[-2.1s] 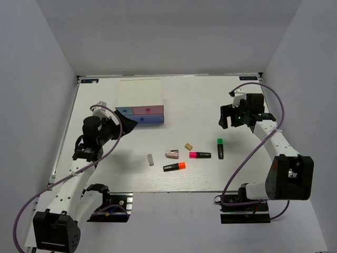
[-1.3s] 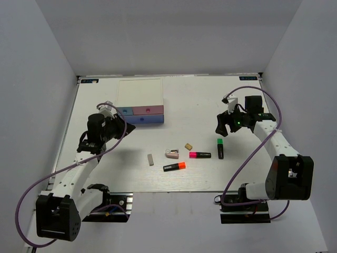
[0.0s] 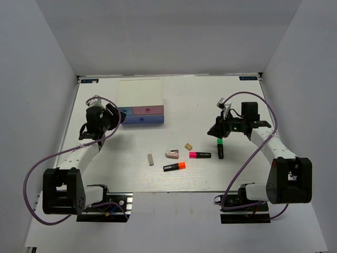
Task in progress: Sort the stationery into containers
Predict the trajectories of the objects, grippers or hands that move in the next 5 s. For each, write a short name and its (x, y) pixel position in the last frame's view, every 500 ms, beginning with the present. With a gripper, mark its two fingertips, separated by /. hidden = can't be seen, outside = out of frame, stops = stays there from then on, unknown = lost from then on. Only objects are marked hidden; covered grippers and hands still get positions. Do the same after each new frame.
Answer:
robot's left gripper: (117, 119)/(125, 114) (121, 123)/(125, 119) (121, 119)/(125, 115) (122, 116)/(125, 112) (122, 113)/(125, 110) (123, 110)/(124, 109) (123, 116)/(124, 115) (121, 125)/(126, 120) (119, 126)/(125, 123) (119, 144)/(126, 140) (119, 148)/(127, 141)
robot's right gripper: (207, 132)/(210, 129) (207, 132)/(210, 129) (207, 132)/(210, 129) (208, 133)/(210, 130) (208, 133)/(210, 130) (208, 133)/(210, 130) (207, 134)/(210, 131) (205, 136)/(209, 130) (200, 136)/(201, 132) (184, 142)/(186, 135) (174, 149)/(174, 141)

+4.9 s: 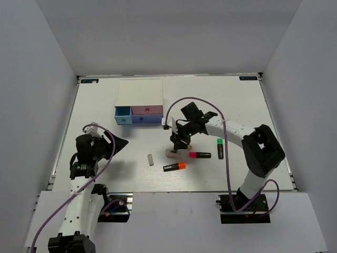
small pink stapler: (172, 153) (172, 153) (172, 153) (169, 147) (149, 115) (126, 110) hidden hidden hidden (123, 114) (123, 114)
robot's left gripper: (119, 147)/(127, 141) (119, 148)/(127, 142) (119, 148)/(127, 142) (119, 148)/(127, 142) (118, 147)/(126, 141) (119, 147)/(126, 141) (119, 147)/(127, 141) (119, 148)/(127, 142) (119, 148)/(127, 142) (123, 142)/(124, 141) (123, 134)/(125, 132)
robot's right gripper: (174, 149)/(174, 141) (173, 151)/(173, 143) (172, 150)/(172, 146) (171, 147)/(171, 146) (149, 107)/(149, 107) (123, 103)/(123, 103) (123, 103)/(123, 103) (126, 109)/(126, 107) (125, 113)/(127, 104) (126, 101)/(126, 101) (155, 108)/(155, 108)

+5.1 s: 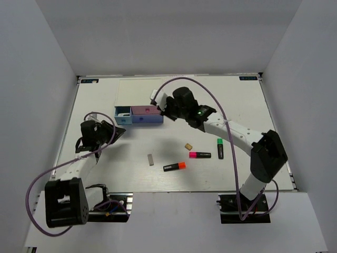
small light blue drawer: (123, 115) (124, 114) (124, 111) (124, 109) (124, 109) (124, 109) hidden hidden hidden hidden (122, 108)
robot's left gripper: (123, 131)/(124, 130) (123, 123)/(125, 121) (123, 117)/(125, 115) (124, 114)/(125, 112) (127, 128)/(130, 126) (142, 118)/(146, 115) (146, 114)/(151, 112) (145, 114)/(150, 112) (144, 111)/(149, 109) (145, 110)/(148, 109) (144, 121)/(146, 120)
robot's right gripper: (162, 110)/(162, 110) (183, 116)/(183, 116) (189, 119)/(189, 119) (190, 120)/(190, 120) (191, 123)/(191, 123) (192, 129)/(194, 126) (195, 127)/(197, 125) (196, 127)/(198, 124) (196, 127)/(198, 124) (196, 127)/(198, 124) (194, 129)/(199, 124)

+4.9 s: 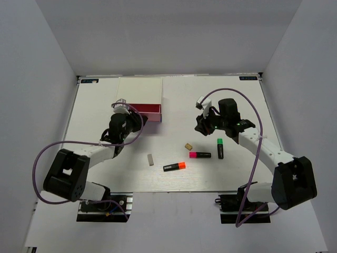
small tan eraser: (189, 147) (189, 147) hidden hidden (178, 124) (153, 114) (148, 109) hidden hidden hidden hidden
long grey eraser: (151, 160) (151, 160) (151, 160) (151, 160) (151, 160) (151, 160) (151, 160) (151, 160) (151, 160) (151, 159) (157, 155)
robot's left gripper: (144, 119)/(147, 118) (141, 127)/(151, 123) (132, 130)/(144, 127) (128, 149)/(141, 143) (129, 156)/(141, 150) (131, 157)/(144, 150) (135, 156)/(148, 151) (143, 155)/(153, 152) (149, 158)/(155, 157) (149, 159)/(156, 158) (158, 151)/(160, 151)
robot's right gripper: (195, 128)/(199, 124) (192, 138)/(196, 131) (188, 149)/(192, 142) (189, 146)/(191, 143) (179, 127)/(180, 124) (150, 110)/(151, 107) (149, 112)/(150, 107) (151, 110)/(153, 105) (180, 108)/(185, 104) (190, 112)/(195, 108) (192, 121)/(202, 113)

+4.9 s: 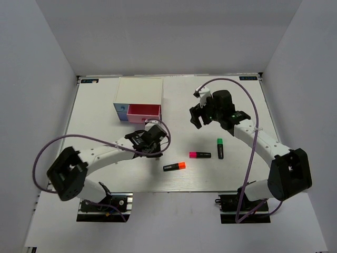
robot's left gripper: (156, 153)/(159, 153) (159, 109)/(162, 109) (146, 105)/(148, 105) (140, 105)/(148, 103) (148, 110)/(148, 110) (141, 127)/(148, 124) (141, 123)/(148, 120) (142, 115)/(150, 111) (142, 114)/(150, 110) (138, 132)/(145, 128) (135, 135)/(138, 129)
robot's right gripper: (191, 120)/(202, 112) (198, 127)/(199, 126) (199, 130)/(200, 129) (197, 132)/(201, 127) (199, 131)/(199, 131) stops

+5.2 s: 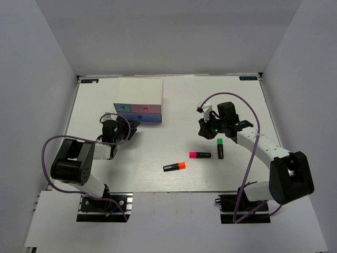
pink-capped black highlighter: (200, 155) (200, 155) (200, 155) (200, 155) (200, 155) (200, 155) (200, 155) (200, 155) (200, 155) (193, 146) (186, 136)
robot's left gripper: (136, 128)/(139, 122) (138, 120)/(140, 115) (139, 123)/(141, 119) (139, 121)/(141, 117) (140, 118)/(141, 116) (139, 124)/(140, 123) (139, 130)/(140, 128) (136, 137)/(142, 129) (129, 148)/(137, 140) (124, 154)/(134, 146) (123, 152)/(133, 145)
robot's right gripper: (199, 133)/(200, 132) (199, 134)/(201, 132) (200, 134)/(201, 132) (201, 134)/(203, 132) (201, 134)/(203, 133) (200, 135)/(203, 132) (198, 139)/(203, 133) (198, 150)/(202, 140) (200, 161)/(202, 150) (199, 158)/(199, 153) (167, 125)/(167, 120)

